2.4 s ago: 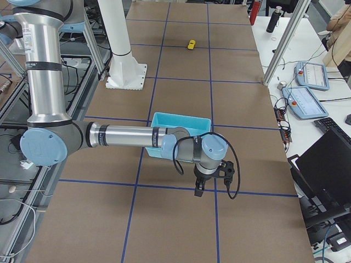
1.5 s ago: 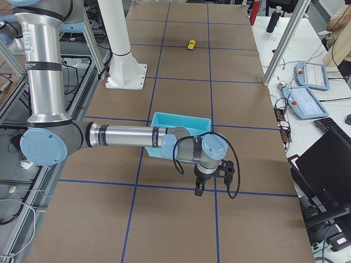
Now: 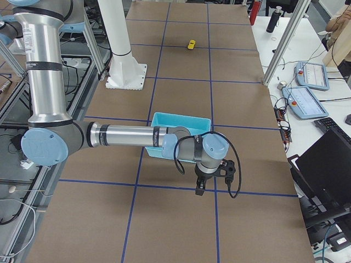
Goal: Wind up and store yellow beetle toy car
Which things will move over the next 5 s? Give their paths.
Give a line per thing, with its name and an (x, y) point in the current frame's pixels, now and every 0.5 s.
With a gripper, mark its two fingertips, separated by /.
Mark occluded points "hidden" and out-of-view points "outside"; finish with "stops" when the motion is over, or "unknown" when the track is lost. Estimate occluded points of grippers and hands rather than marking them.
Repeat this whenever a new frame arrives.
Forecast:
robot's left gripper: outside (202, 0)/(197, 4) (198, 13)/(190, 17) (194, 25)/(184, 28) (193, 33)/(183, 34) (195, 36)/(184, 36) (198, 38)/(188, 38) (200, 41)/(190, 41) stops

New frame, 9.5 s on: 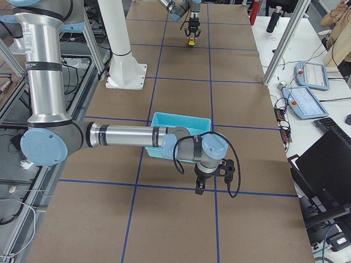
yellow beetle toy car: (191, 41) (191, 40) (192, 38) (193, 35) (193, 34) (193, 32) (191, 45) (187, 72) (183, 103) hidden hidden
robot's left gripper: (195, 41)/(190, 41) (195, 40)/(191, 39) (195, 38)/(190, 38) (196, 34)/(191, 34) (197, 32)/(192, 31) (198, 28)/(192, 28) (198, 25)/(189, 24) (200, 23)/(190, 23) (202, 21)/(193, 22) (202, 20)/(195, 22) (203, 14)/(199, 17)
robot's right gripper: (200, 171)/(197, 190) (200, 171)/(197, 190) (200, 171)/(197, 190) (200, 171)/(197, 190) (200, 171)/(197, 190) (200, 171)/(197, 190) (200, 171)/(197, 190) (200, 171)/(197, 190) (200, 171)/(197, 190) (200, 171)/(197, 190) (205, 150)/(206, 168)

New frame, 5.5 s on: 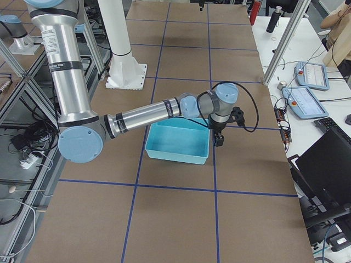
robot's left gripper: (204, 6)/(203, 10) (202, 2)/(202, 6) outside/(199, 2) outside outside stops
robot's right gripper: (210, 129)/(215, 145) (212, 107)/(220, 119) (201, 101)/(211, 111) (191, 98)/(203, 106) (192, 98)/(204, 105) (186, 103)/(199, 108) (180, 106)/(193, 111) (177, 107)/(189, 112) (175, 109)/(188, 113) (175, 111)/(187, 116) (177, 114)/(183, 116)

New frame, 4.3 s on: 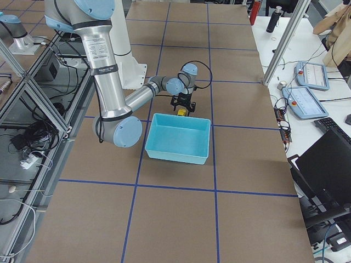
yellow beetle toy car: (181, 115) (180, 111) (179, 108) (179, 108) (180, 118) (180, 129) (182, 132) (182, 133) stops
robot's right gripper: (175, 110)/(188, 115) (176, 114)/(185, 117) (176, 109)/(182, 111) (177, 105)/(184, 107) (176, 118)/(183, 120) (177, 127)/(184, 130) (179, 129)/(186, 132) (179, 130)/(186, 132) (179, 130)/(186, 132) (177, 129)/(187, 132) (176, 124)/(190, 130)

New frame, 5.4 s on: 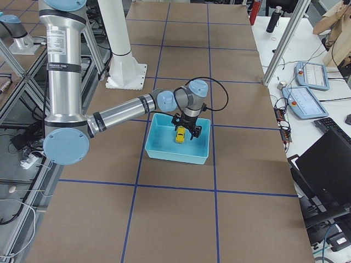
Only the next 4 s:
robot's right gripper: (177, 131)/(191, 140) (174, 157)/(184, 174) (159, 181)/(160, 204) (159, 198)/(156, 221) (163, 204)/(160, 227) (163, 204)/(160, 228) (165, 203)/(162, 227) (169, 201)/(166, 224) (171, 197)/(168, 220)

